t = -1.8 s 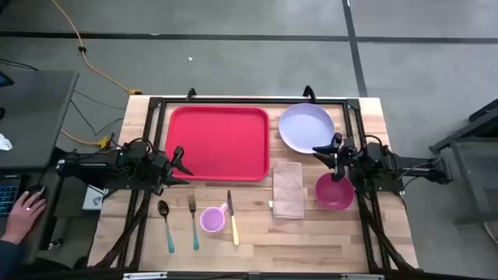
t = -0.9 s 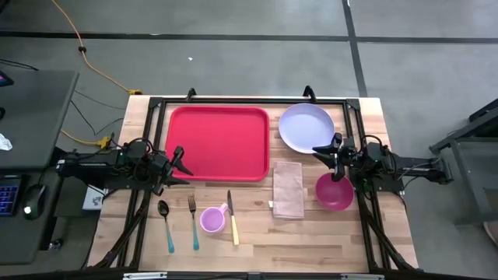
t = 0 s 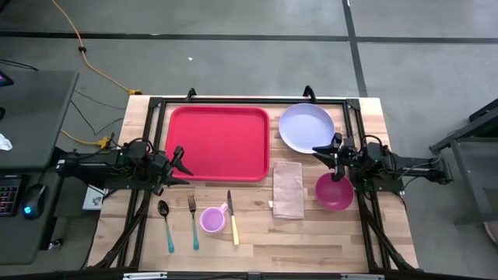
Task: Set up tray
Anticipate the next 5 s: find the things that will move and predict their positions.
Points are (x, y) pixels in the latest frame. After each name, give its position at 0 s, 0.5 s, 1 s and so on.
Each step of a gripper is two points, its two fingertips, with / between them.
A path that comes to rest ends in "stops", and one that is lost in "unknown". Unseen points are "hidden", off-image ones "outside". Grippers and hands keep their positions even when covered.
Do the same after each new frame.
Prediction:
robot's left gripper: (193, 176)/(189, 185) (193, 176)/(189, 184) (193, 176)/(189, 184) (193, 176)/(189, 184) (194, 173)/(190, 180) (191, 163)/(186, 167) (196, 165)/(193, 168) (207, 176)/(206, 179) (200, 189)/(201, 194) (199, 184)/(202, 188) (205, 183)/(209, 187)

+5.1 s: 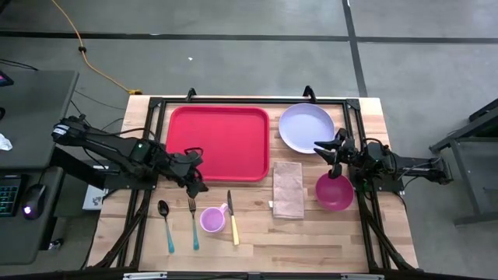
robot's left gripper: (205, 187)/(208, 191) (201, 202)/(206, 205) (199, 201)/(206, 205) (201, 204)/(208, 207) (204, 205)/(211, 209) (204, 207)/(210, 212) (205, 209)/(211, 214) (201, 207)/(208, 212) (204, 209)/(205, 210) (203, 209)/(203, 209) (199, 206)/(199, 206)

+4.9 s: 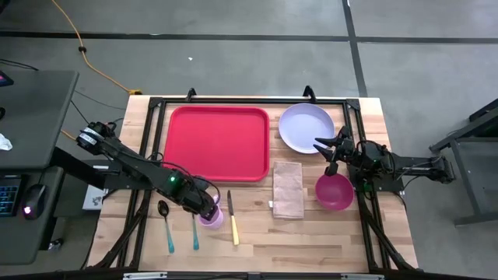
light purple mug: (211, 215) (201, 198) (198, 173) (197, 142) (189, 121) (185, 110) (188, 109) (190, 111) (189, 112) (186, 112) (182, 115)
robot's left gripper: (201, 209)/(201, 209) (189, 193)/(189, 193) (190, 168)/(190, 168) (186, 138)/(186, 138) (175, 117)/(175, 117) (173, 106)/(173, 106) (181, 107)/(181, 107) (178, 114)/(178, 114) (179, 113)/(180, 113) (177, 112)/(177, 112) (174, 113)/(174, 113)

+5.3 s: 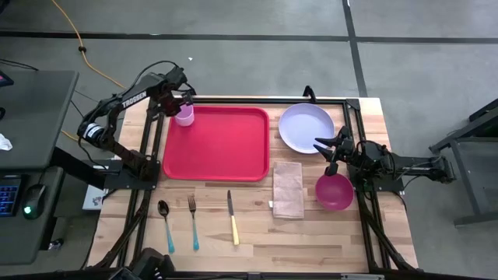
robot's left gripper: (175, 115)/(175, 115) (176, 118)/(177, 118) (176, 118)/(177, 117) (177, 117)/(179, 116) (177, 117)/(179, 116) (175, 113)/(177, 112) (172, 109)/(175, 107) (170, 104)/(172, 103) (181, 105)/(183, 104) (199, 106)/(201, 105) (211, 108)/(212, 107)

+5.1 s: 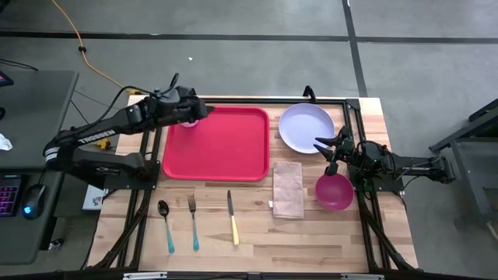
robot's left gripper: (213, 108)/(214, 107) (227, 114)/(228, 114) (232, 120)/(233, 120) (242, 126)/(243, 126) (260, 126)/(261, 126) (261, 129)/(263, 130) (250, 127)/(252, 128) (255, 133)/(257, 134) (255, 142)/(257, 143) (256, 148)/(258, 149) (256, 149)/(257, 150)
robot's right gripper: (313, 144)/(315, 140) (315, 140)/(317, 136) (316, 139)/(318, 135) (316, 137)/(319, 133) (318, 134)/(320, 130) (324, 125)/(327, 123) (334, 116)/(338, 114) (332, 116)/(336, 114) (331, 124)/(335, 123) (335, 130)/(340, 130) (335, 132)/(340, 132)

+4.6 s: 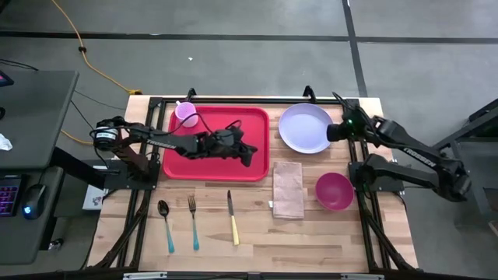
robot's right gripper: (336, 130)/(340, 130) (333, 132)/(339, 132) (329, 133)/(337, 132) (328, 133)/(335, 132) (326, 136)/(332, 136) (327, 134)/(330, 134) (327, 134)/(328, 134) (325, 132)/(325, 132) (328, 130)/(328, 130) (326, 128)/(326, 128) (325, 125)/(325, 125)

